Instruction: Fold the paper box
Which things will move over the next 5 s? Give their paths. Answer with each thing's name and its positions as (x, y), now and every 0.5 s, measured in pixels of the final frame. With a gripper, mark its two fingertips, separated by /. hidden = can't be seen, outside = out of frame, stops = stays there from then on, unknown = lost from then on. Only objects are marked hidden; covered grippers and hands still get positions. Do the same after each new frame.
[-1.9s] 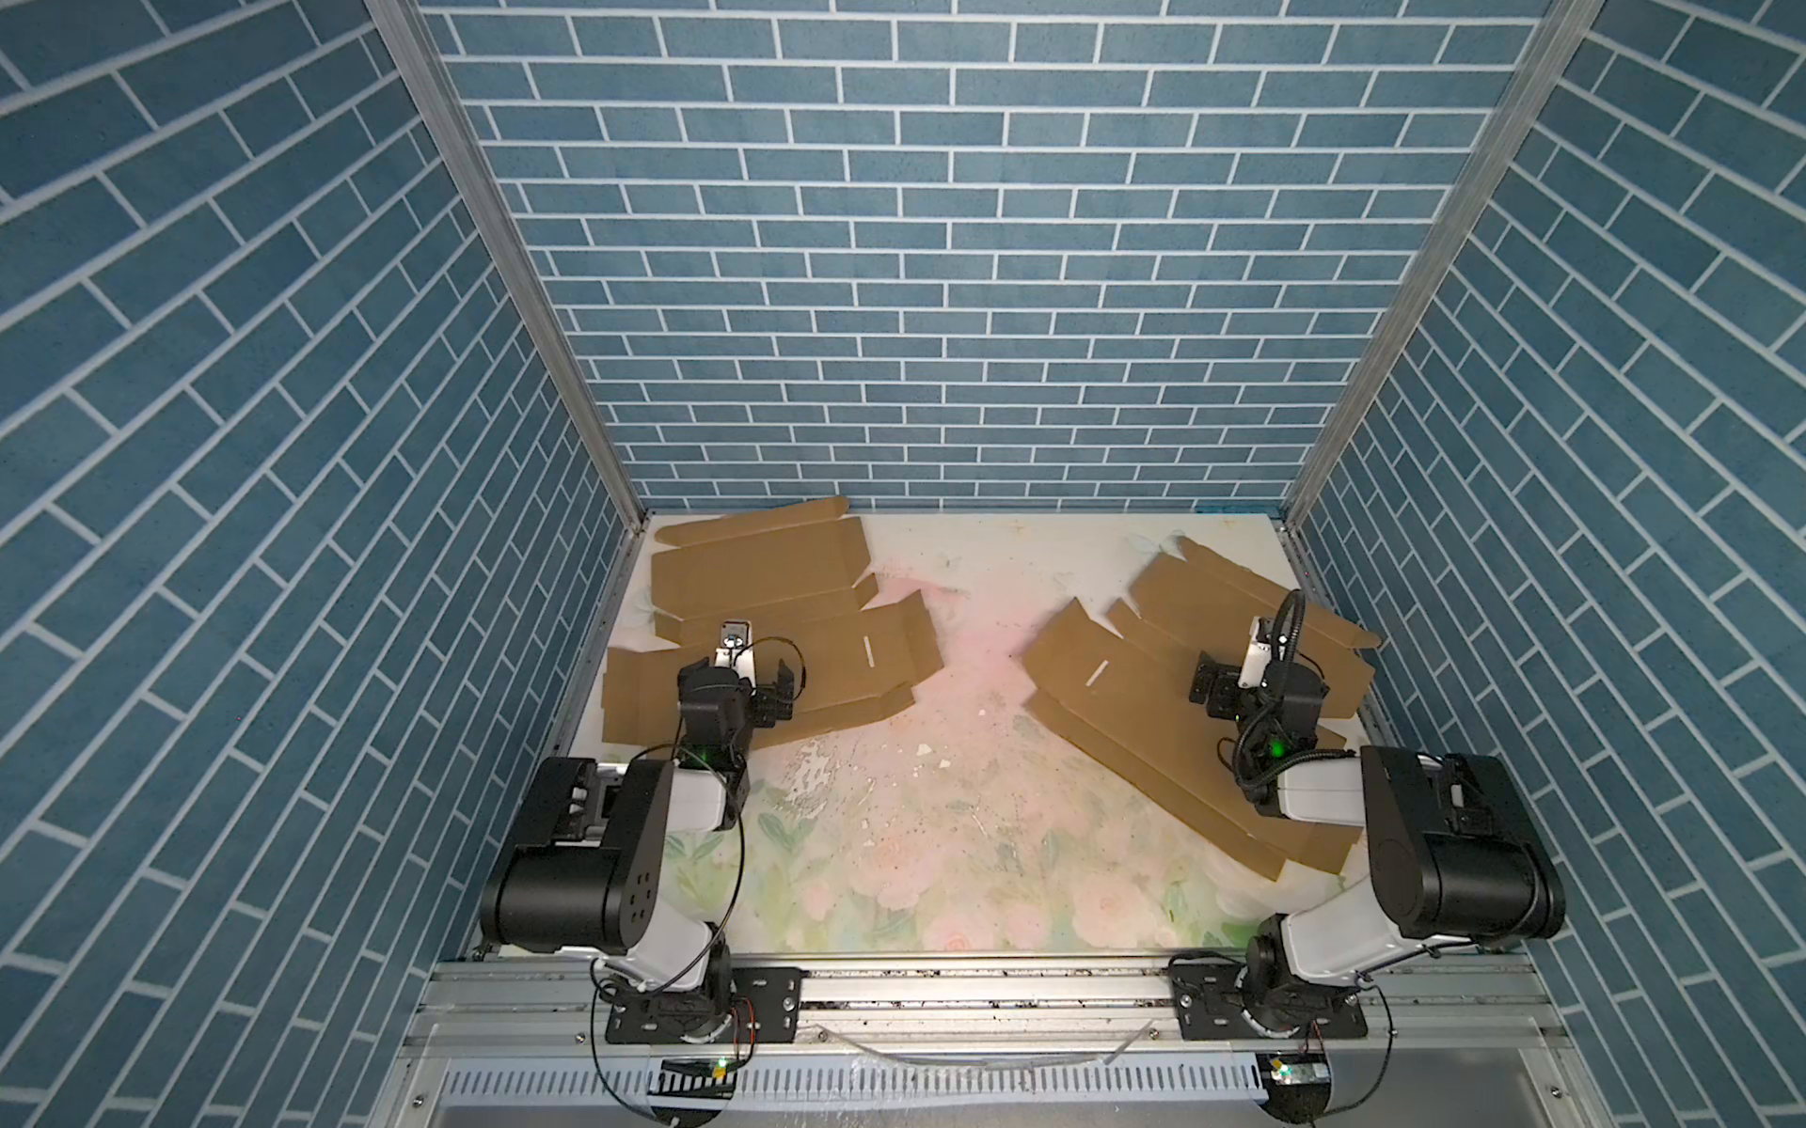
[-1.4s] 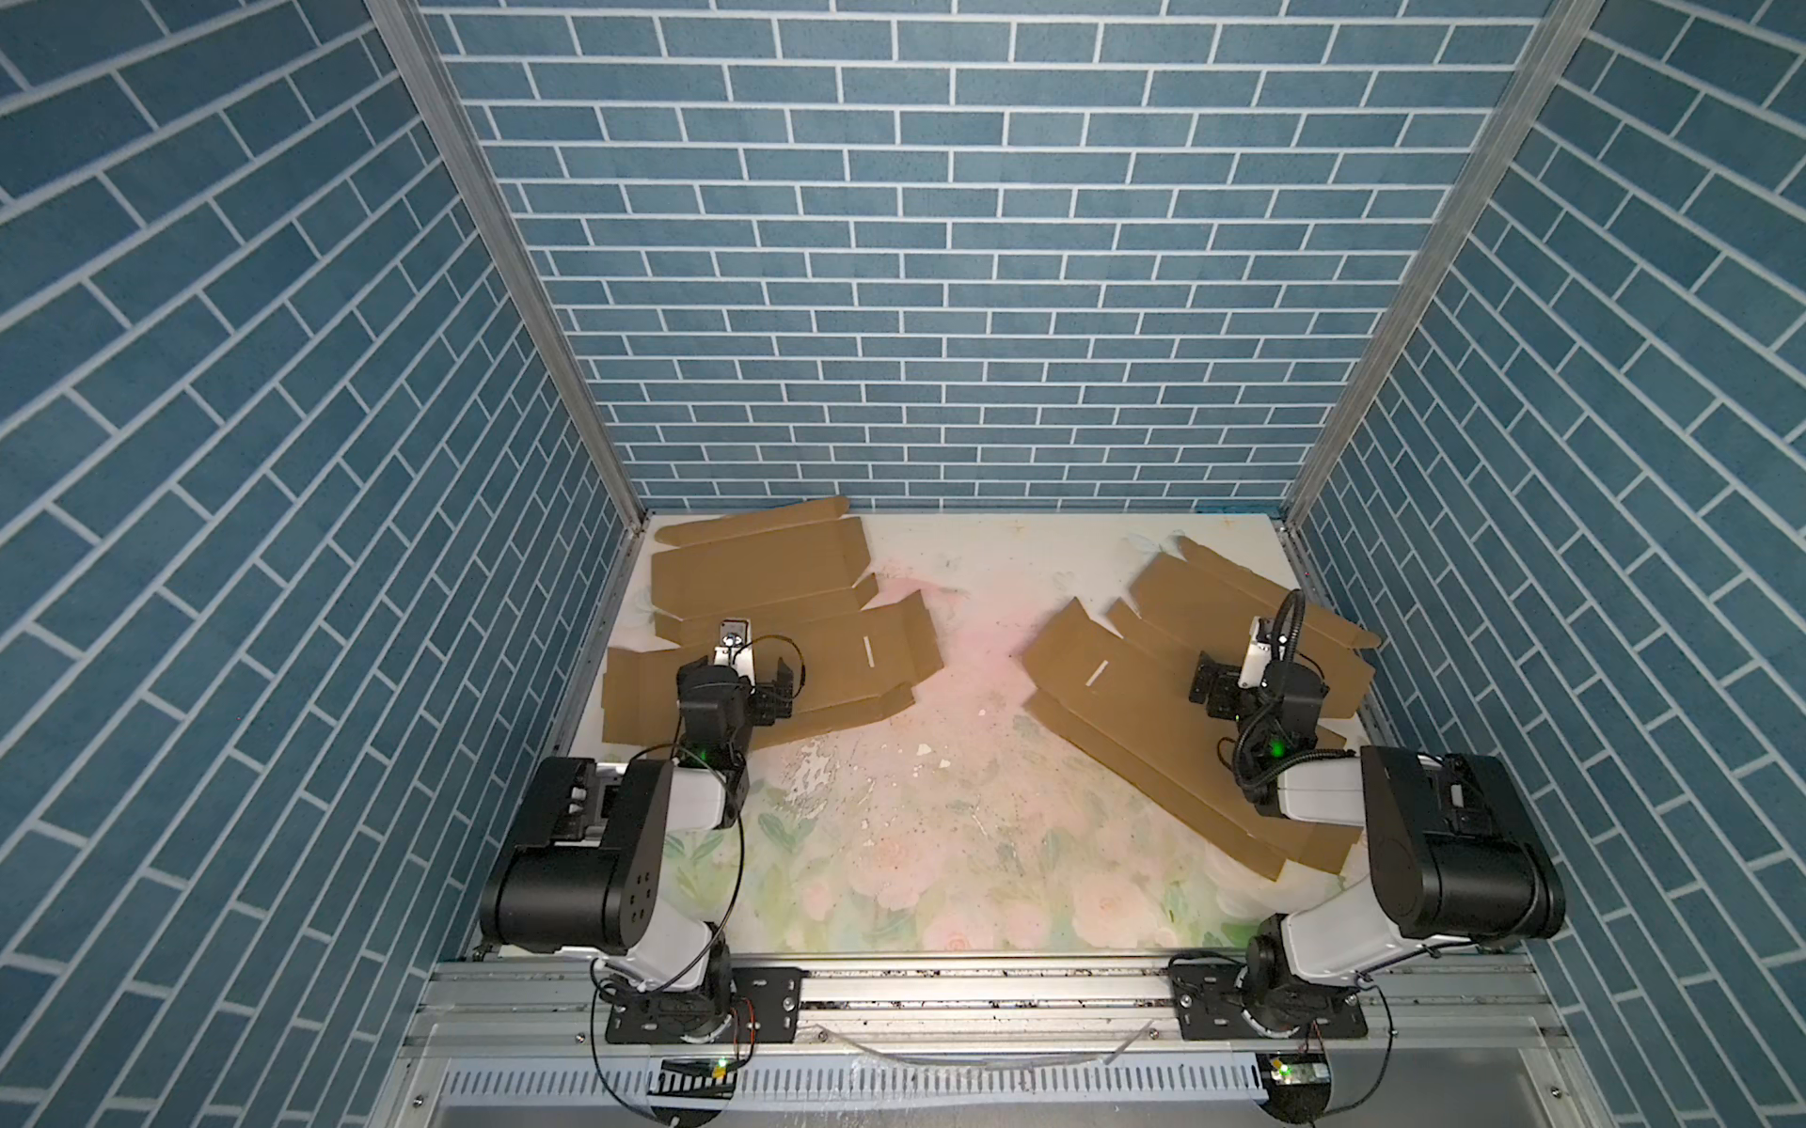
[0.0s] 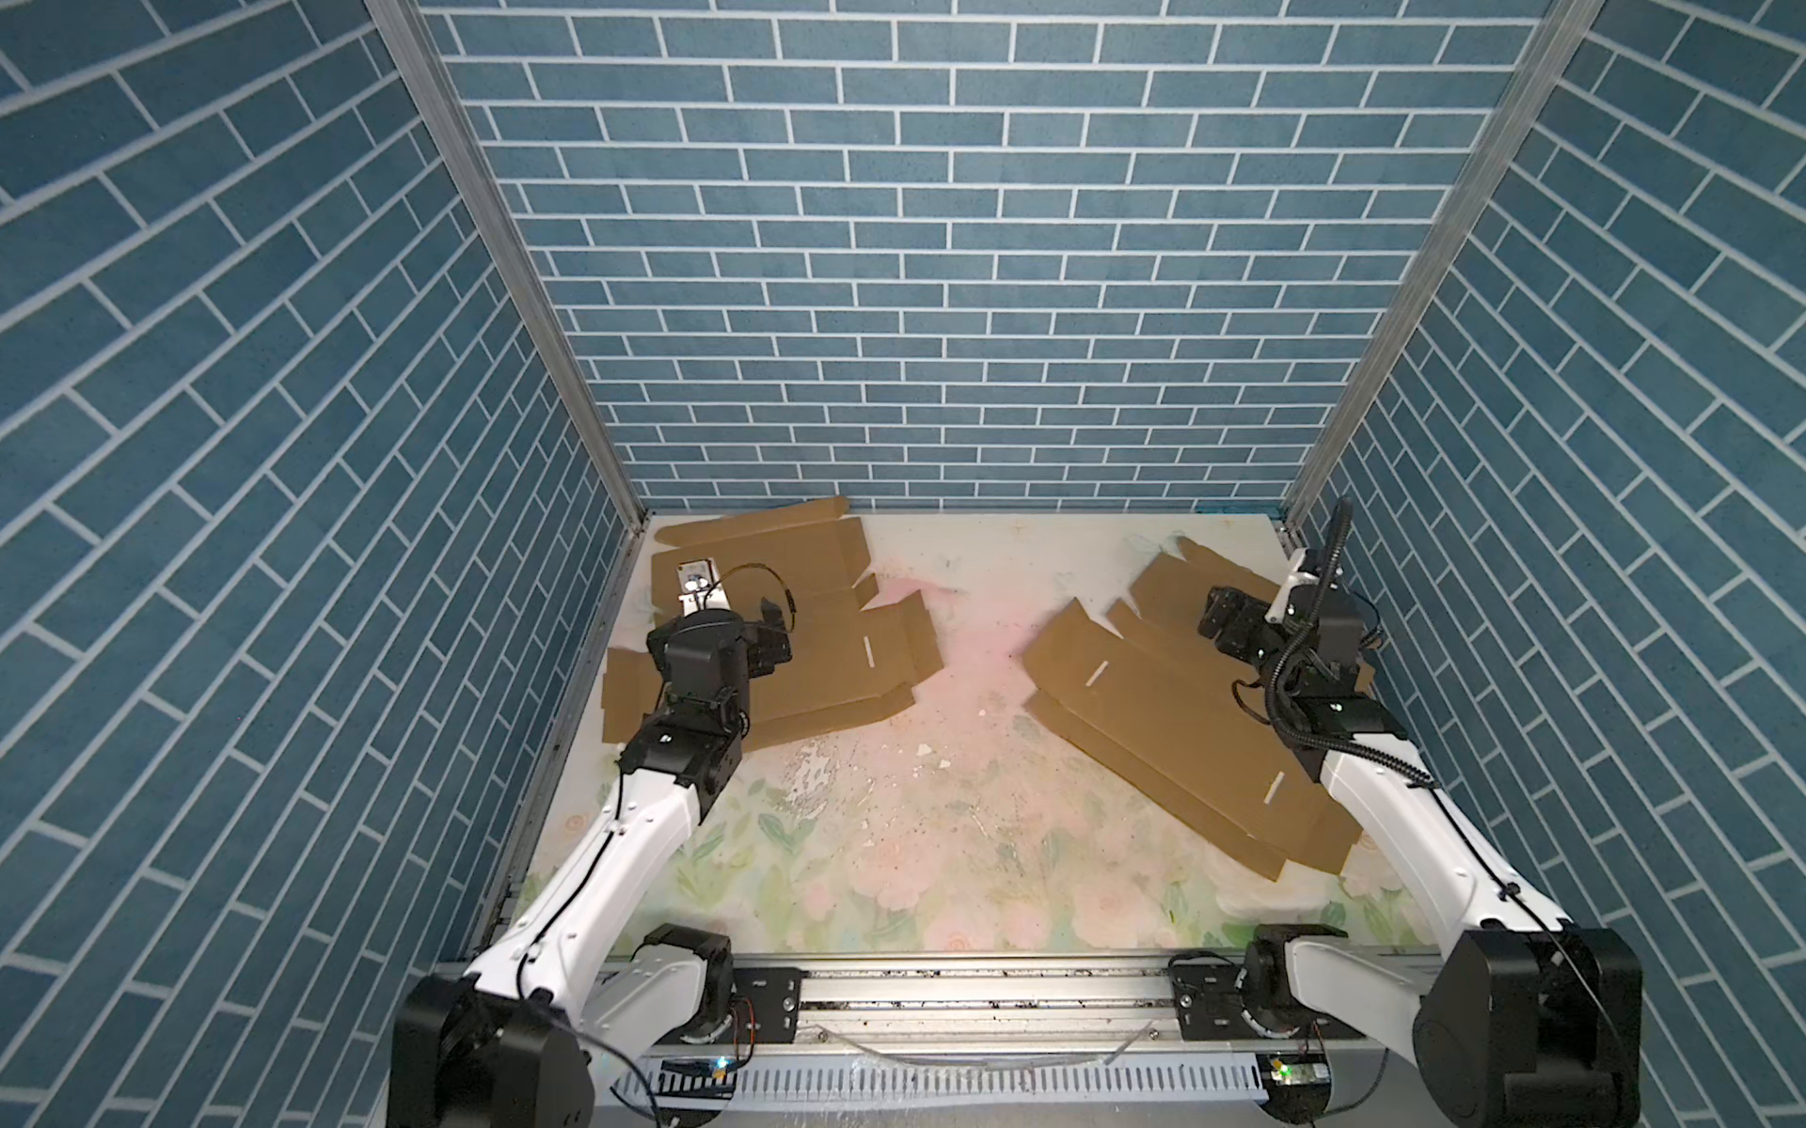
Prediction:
brown cardboard box blank: (773, 637) (773, 637) (773, 637) (773, 637) (789, 648) (828, 675) (867, 694) (876, 694) (872, 691) stops
robot's left gripper: (684, 619)/(762, 603) (744, 659)/(798, 645) (760, 682)/(809, 666) (765, 692)/(812, 674) (764, 670)/(812, 653) (758, 621)/(810, 610) (807, 648)/(859, 646) (823, 674)/(870, 674) stops
robot's right gripper: (1216, 591)/(1275, 617) (1051, 679)/(1087, 703) (934, 701)/(964, 724) (899, 686)/(915, 704) (887, 702)/(889, 704) (946, 702)/(947, 702) (1049, 699)/(1050, 698) (1022, 620)/(1034, 611) (1022, 692)/(1065, 700) (962, 711)/(988, 735) (941, 727)/(960, 750)

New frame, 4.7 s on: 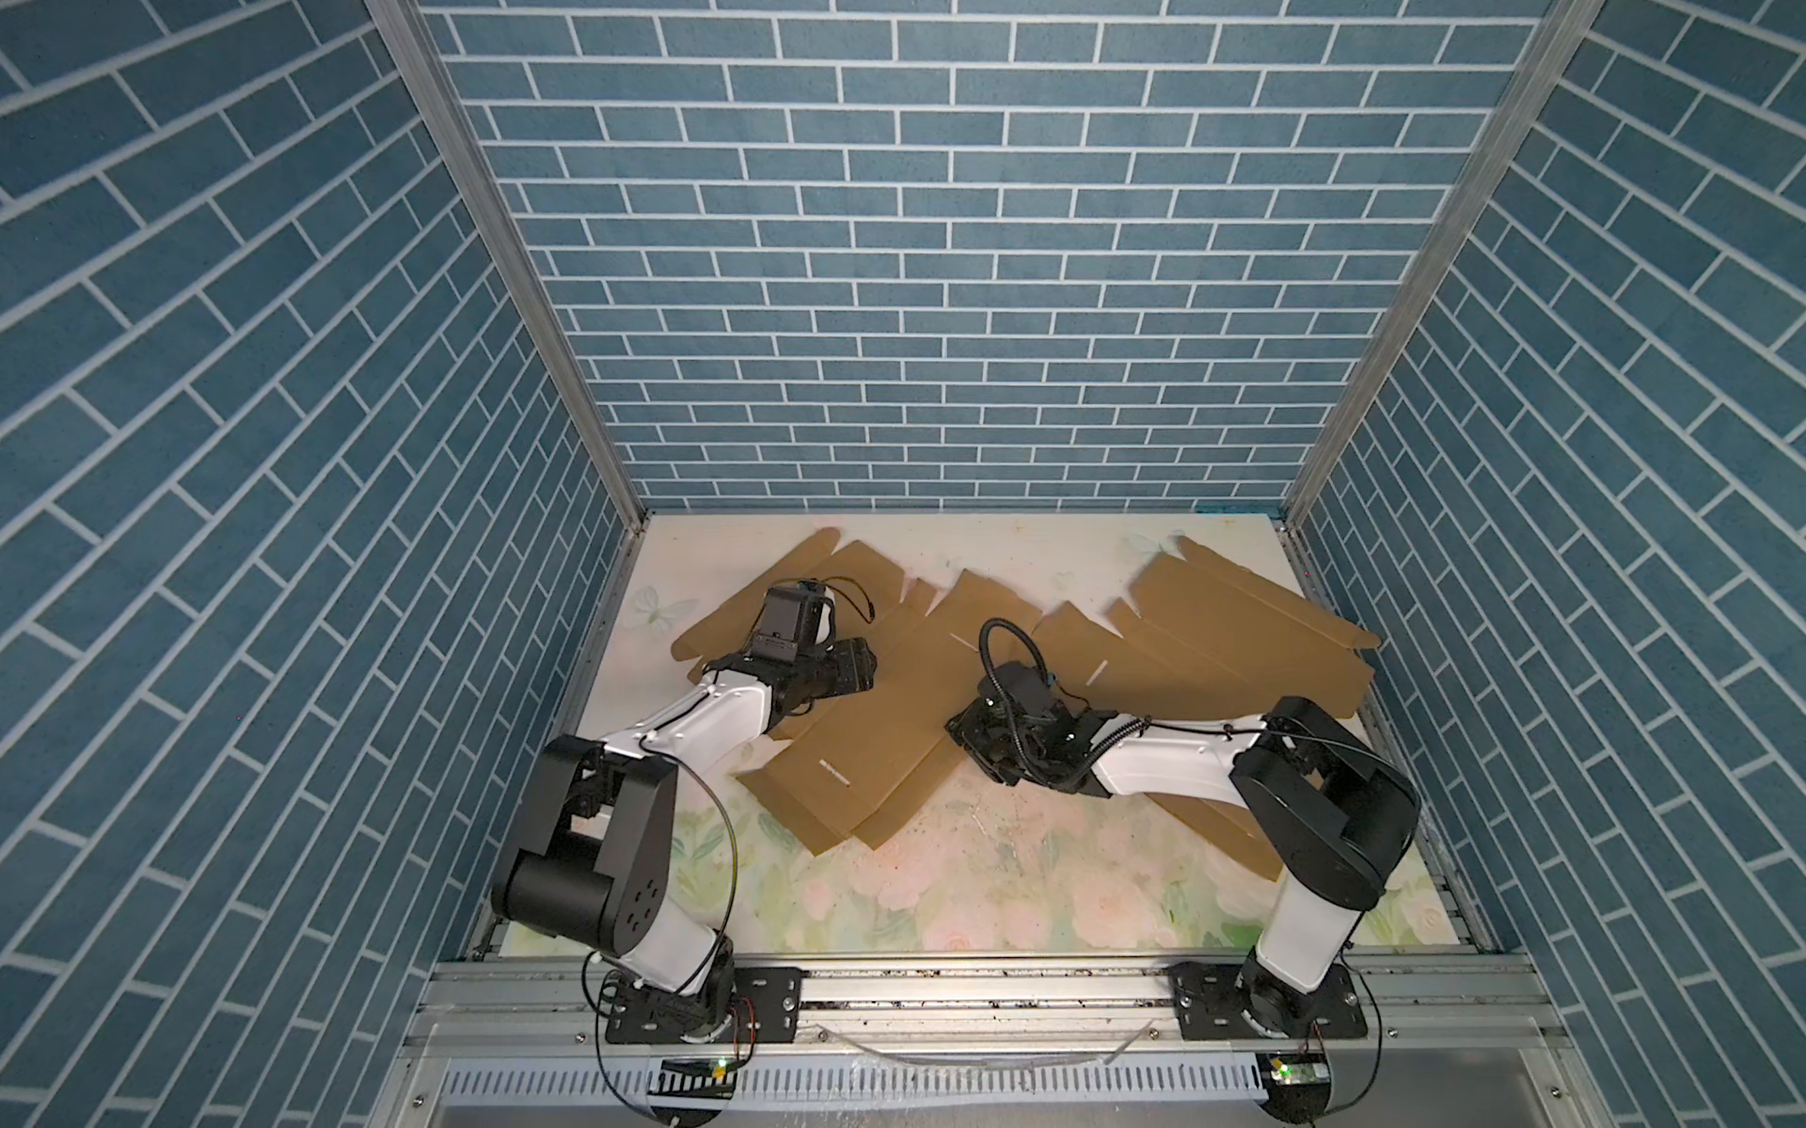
brown cardboard box blank: (863, 685) (863, 685) (869, 722) (914, 771) (918, 779) (914, 776) (916, 768) (940, 744) (989, 709) (968, 730) (959, 741)
robot's left gripper: (833, 669)/(874, 661) (834, 669)/(873, 662) (815, 621)/(859, 617) (846, 704)/(885, 702) (840, 761)/(874, 755) (842, 758)/(873, 752) (845, 764)/(870, 758) (813, 670)/(844, 664) (770, 651)/(808, 639) (781, 650)/(822, 632) (823, 607)/(869, 593)
robot's right gripper: (949, 723)/(969, 746) (942, 738)/(951, 750) (982, 739)/(983, 740) (1048, 726)/(1050, 726) (1043, 742)/(1059, 741) (1041, 727)/(1052, 728) (1037, 733)/(1050, 735) (1059, 684)/(1059, 684) (1037, 597)/(1037, 595) (999, 621)/(999, 620) (991, 622)/(991, 621)

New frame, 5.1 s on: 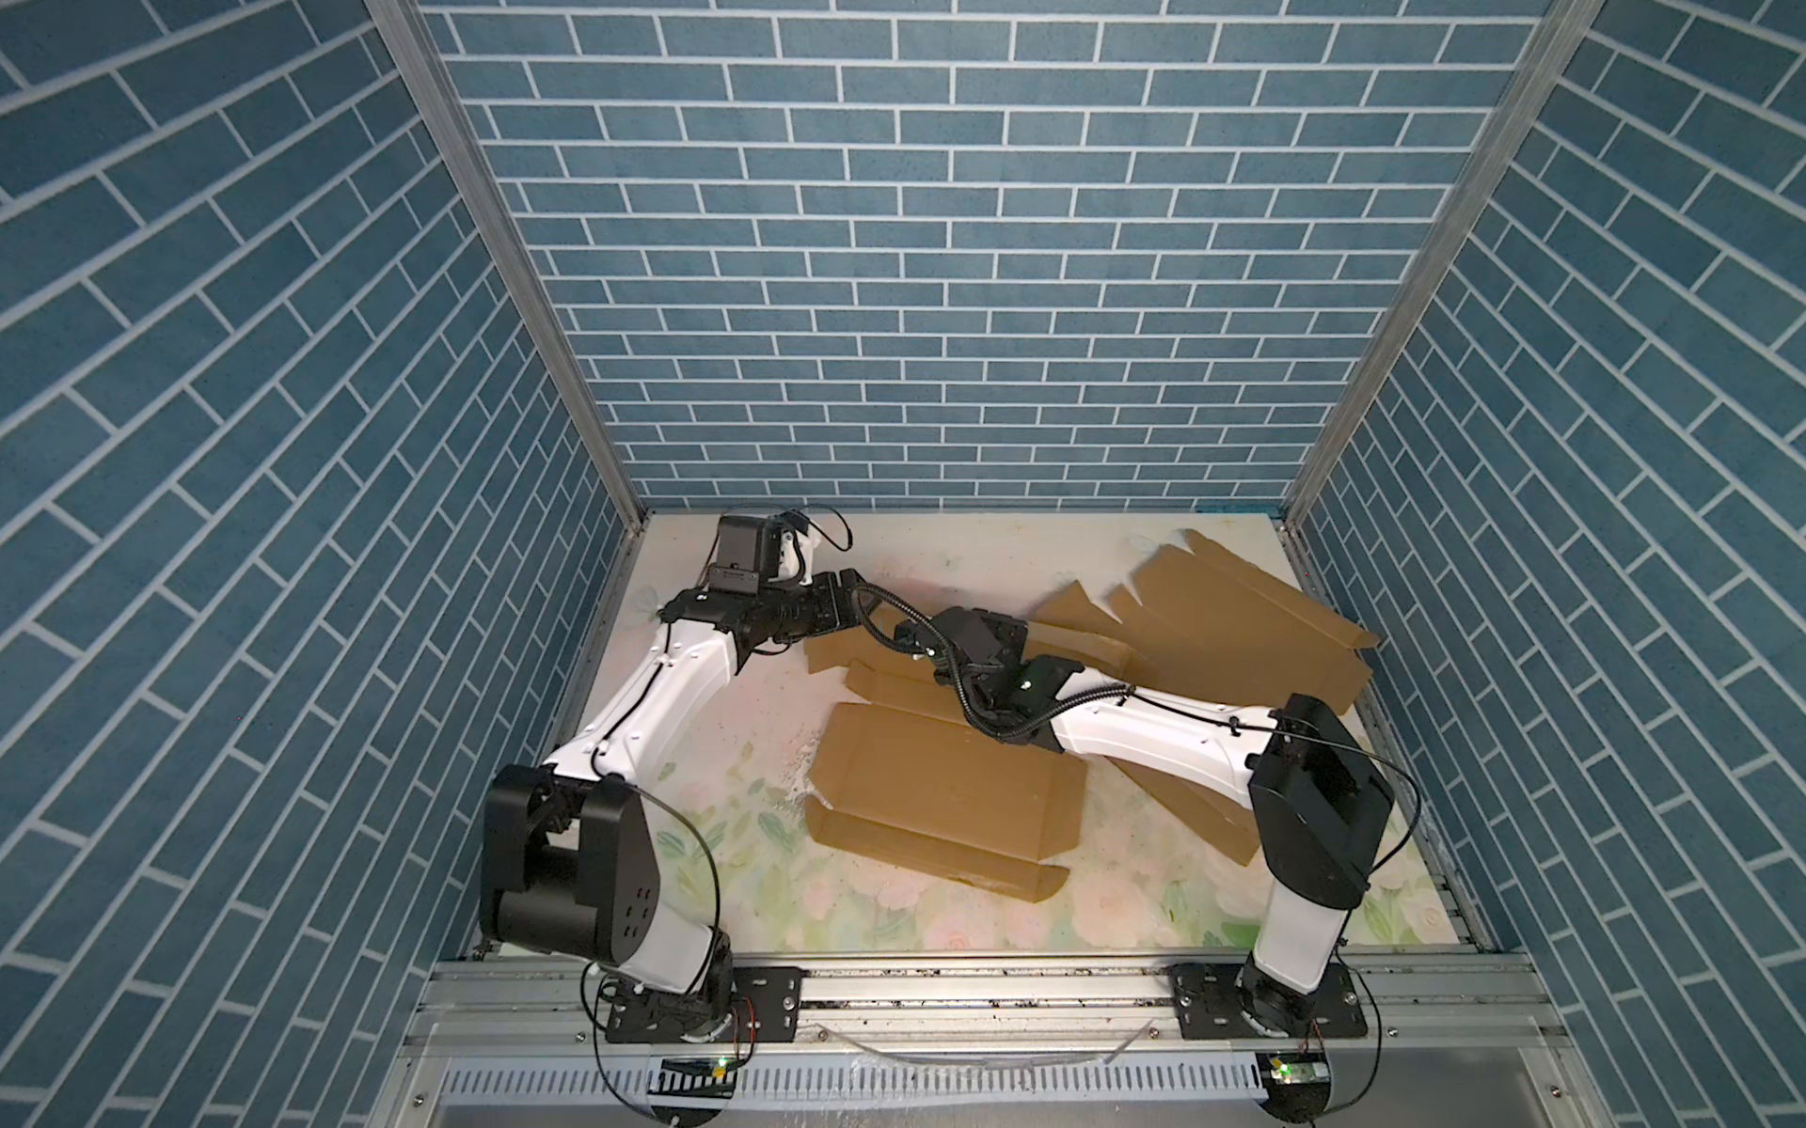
robot's left gripper: (832, 610)/(879, 597) (873, 613)/(912, 605) (849, 611)/(885, 600) (718, 597)/(751, 578) (786, 617)/(816, 603) (815, 649)/(839, 636) (830, 671)/(853, 659) (837, 686)/(866, 679) (850, 693)/(882, 691) (861, 681)/(892, 689) (856, 679)/(877, 684)

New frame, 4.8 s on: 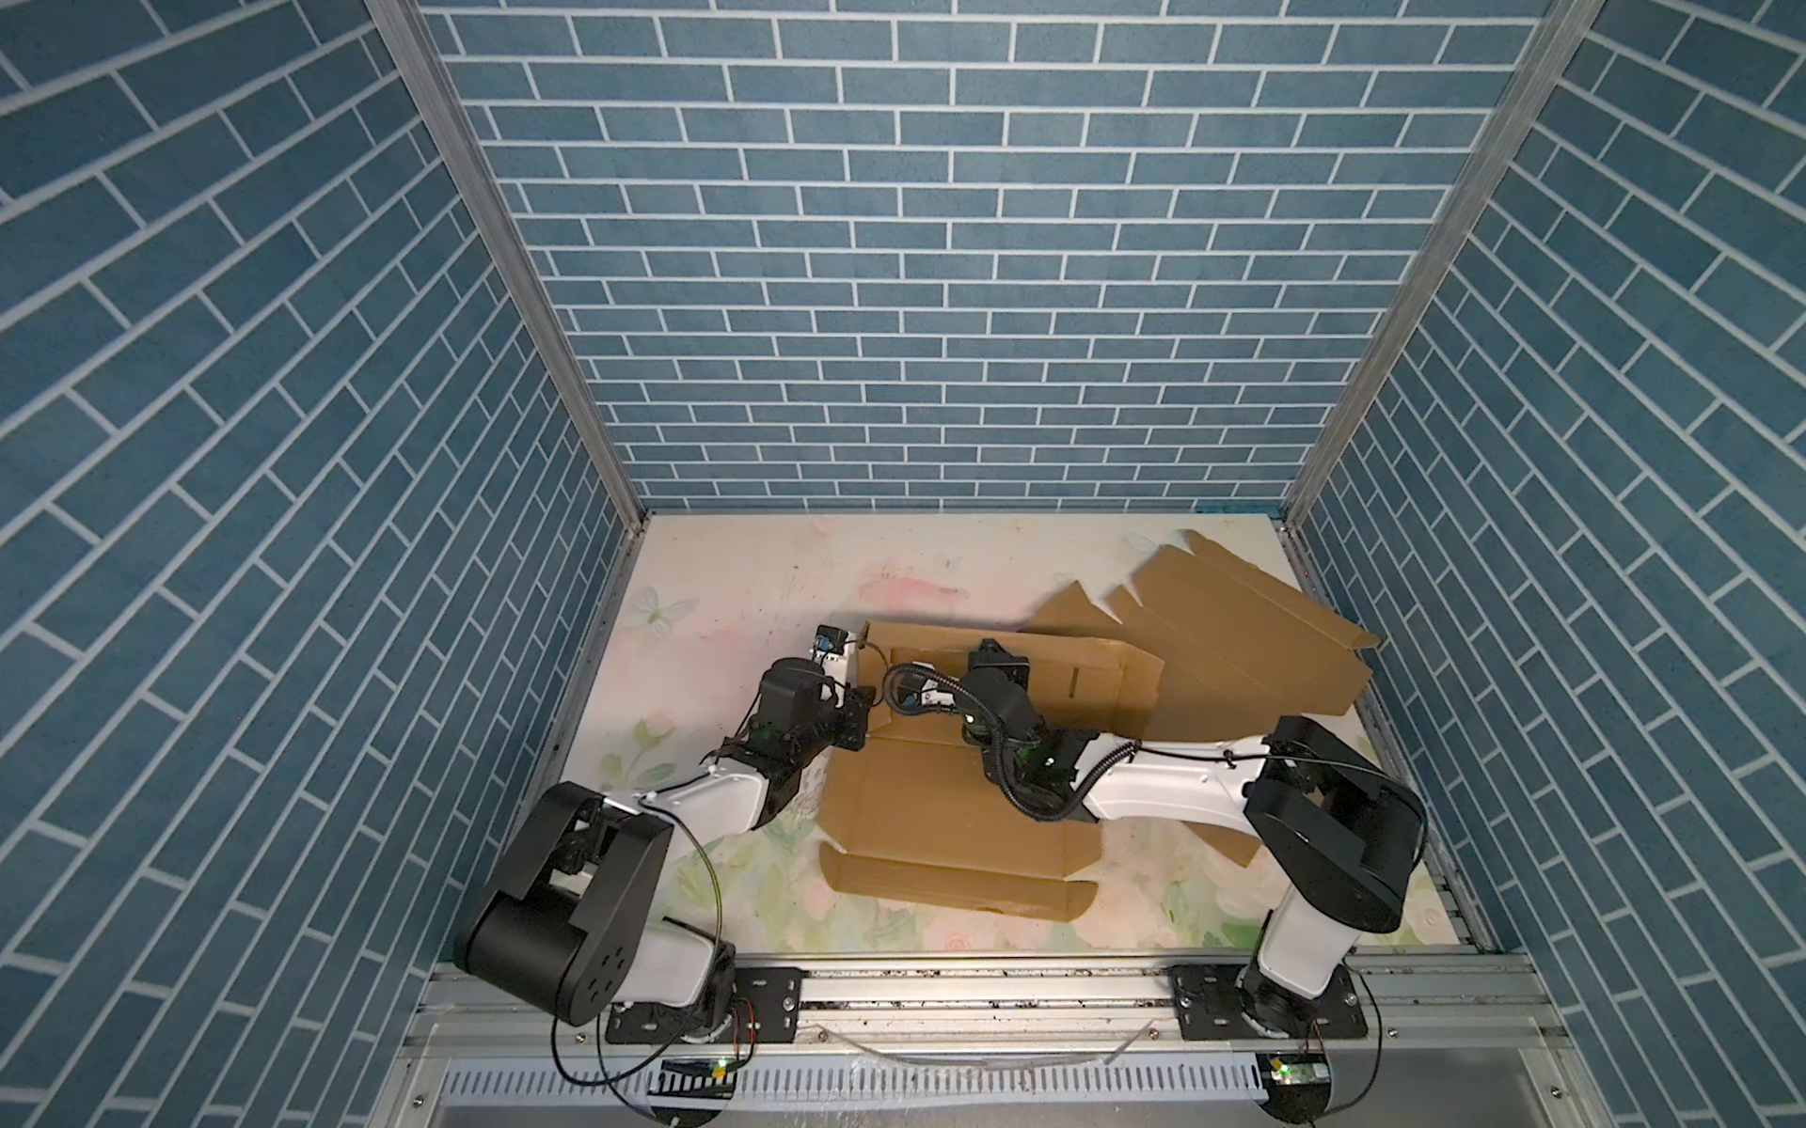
brown cardboard box blank: (985, 761) (985, 761) (985, 761) (985, 761) (984, 760) (982, 759) (976, 754) (973, 759) (971, 759) (965, 761) (940, 753)
robot's left gripper: (851, 687)/(873, 692) (867, 685)/(875, 687) (863, 680)/(870, 682) (863, 678)/(870, 678) (849, 702)/(874, 706) (849, 704)/(874, 707) (867, 693)/(870, 693) (833, 674)/(862, 675) (850, 653)/(862, 654) (855, 653)/(857, 653) (833, 661)/(835, 661)
robot's right gripper: (987, 644)/(987, 643) (987, 644)/(987, 643) (987, 644)/(987, 643) (987, 644)/(987, 643) (986, 645)/(986, 644) (987, 644)/(987, 643) (986, 644)/(986, 644) (981, 648)/(981, 647) (978, 650)/(978, 649) (975, 678)/(979, 656) (1026, 617)/(1048, 608)

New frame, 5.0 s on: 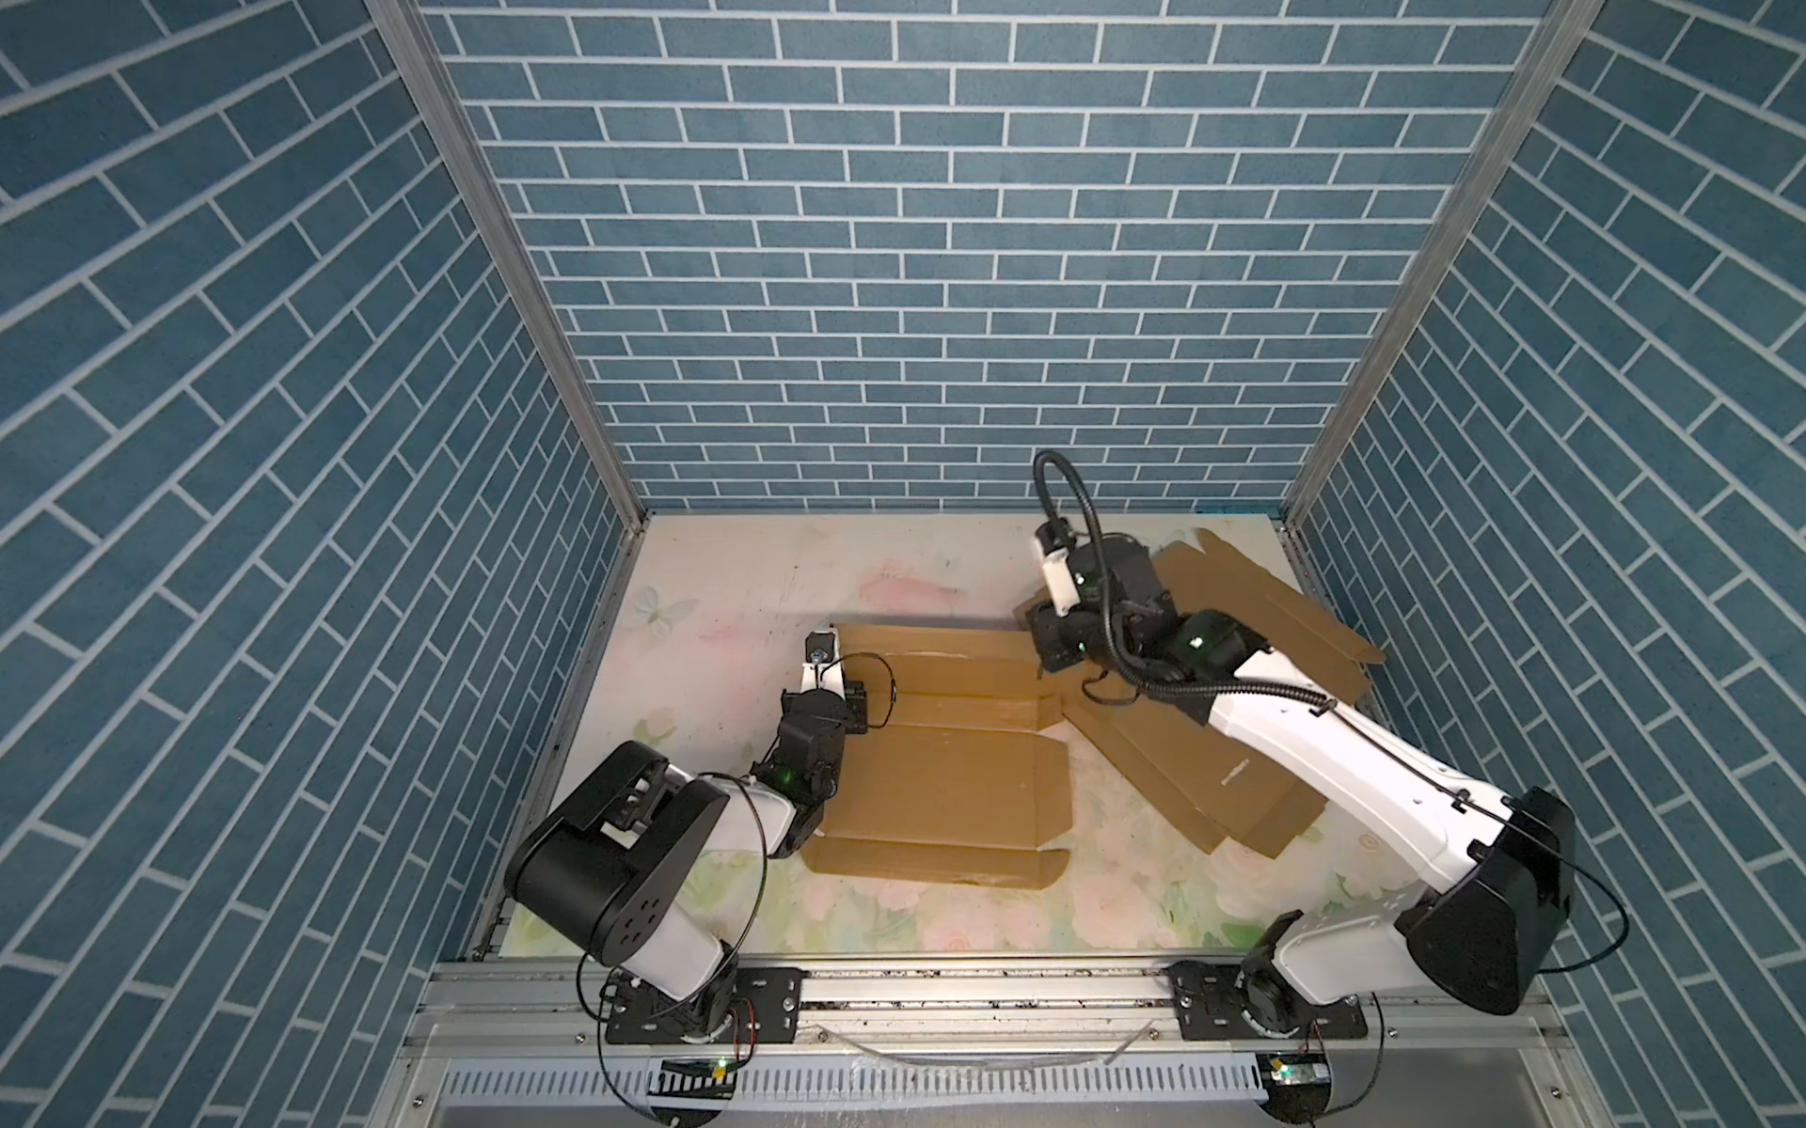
robot's left gripper: (833, 661)/(835, 661) (826, 667)/(829, 667) (827, 669)/(830, 669) (825, 669)/(828, 669) (826, 668)/(829, 668) (829, 665)/(831, 665) (829, 664)/(831, 665) (829, 664)/(832, 665) (800, 670)/(831, 670) (758, 690)/(797, 684) (772, 687)/(825, 685)
robot's right gripper: (1026, 616)/(1048, 608) (1015, 637)/(1052, 641) (994, 647)/(1037, 655) (998, 637)/(1037, 648) (1094, 617)/(1136, 611) (1091, 655)/(1104, 649) (1080, 670)/(1081, 670) (1072, 670)/(1073, 670) (1082, 679)/(1083, 679) (1075, 669)/(1075, 669) (1089, 666)/(1090, 666)

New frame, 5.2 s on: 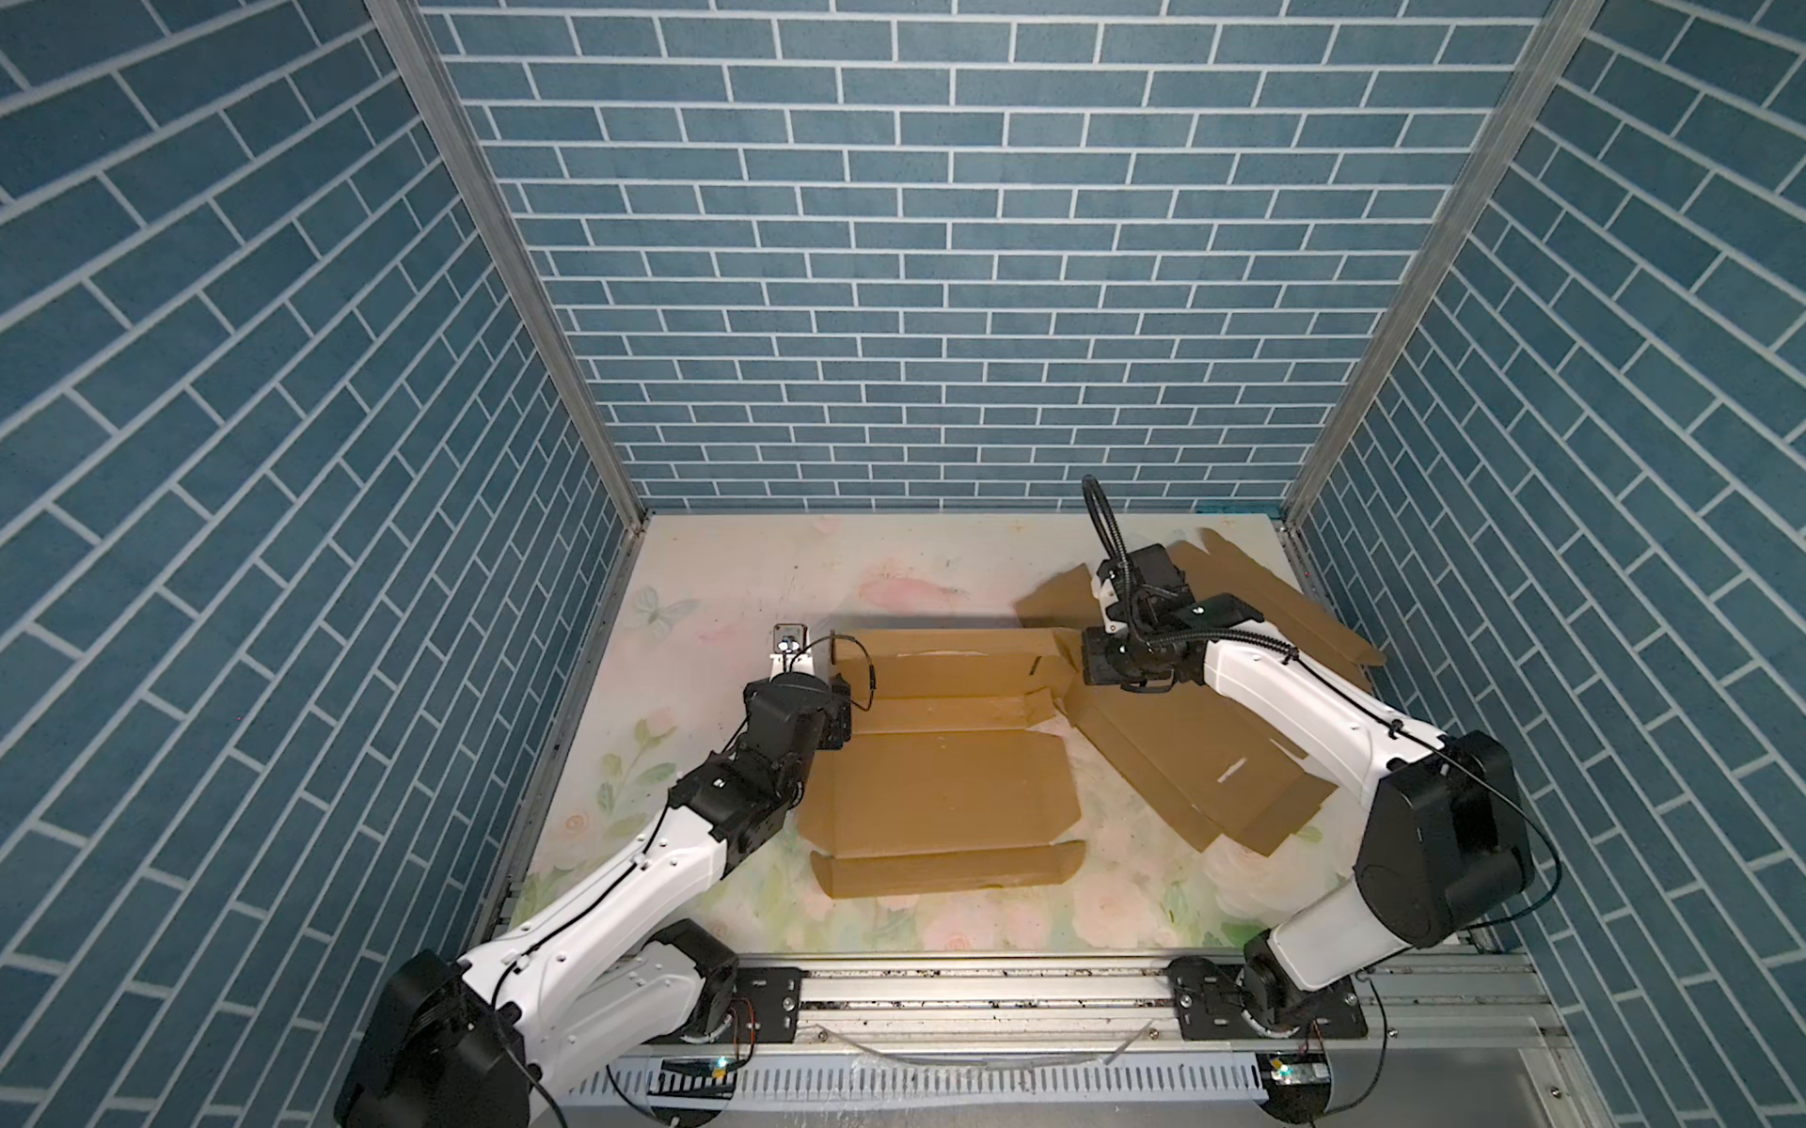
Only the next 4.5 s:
brown cardboard box blank: (943, 759) (945, 743) (948, 736) (948, 733) (948, 733) (960, 732) stops
robot's left gripper: (783, 678)/(837, 679) (803, 687)/(856, 693) (802, 668)/(851, 678) (981, 733)/(1012, 756) (1035, 771)/(1048, 779) (1047, 769)/(1055, 773) (1053, 764)/(1061, 768) (1034, 765)/(1051, 773) (931, 657)/(969, 672) (835, 585)/(884, 585)

